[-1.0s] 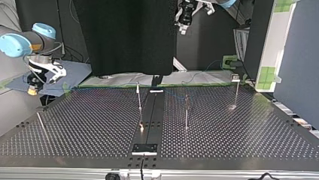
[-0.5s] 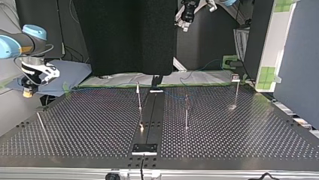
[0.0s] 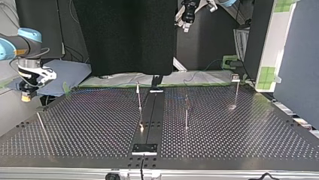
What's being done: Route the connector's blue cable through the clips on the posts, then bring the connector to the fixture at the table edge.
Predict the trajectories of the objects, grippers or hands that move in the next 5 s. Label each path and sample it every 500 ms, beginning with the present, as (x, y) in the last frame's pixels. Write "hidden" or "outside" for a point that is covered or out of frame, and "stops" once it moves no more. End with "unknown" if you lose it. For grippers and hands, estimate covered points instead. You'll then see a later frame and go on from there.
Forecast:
small connector: (30, 96) (36, 99) (42, 101) (43, 102) (41, 103) (42, 104) (43, 105) stops
robot's right gripper: (29, 97) (32, 102) (41, 102) (45, 103) (39, 104) (40, 105) (41, 106) (41, 106) (41, 105) (41, 106) (42, 108)

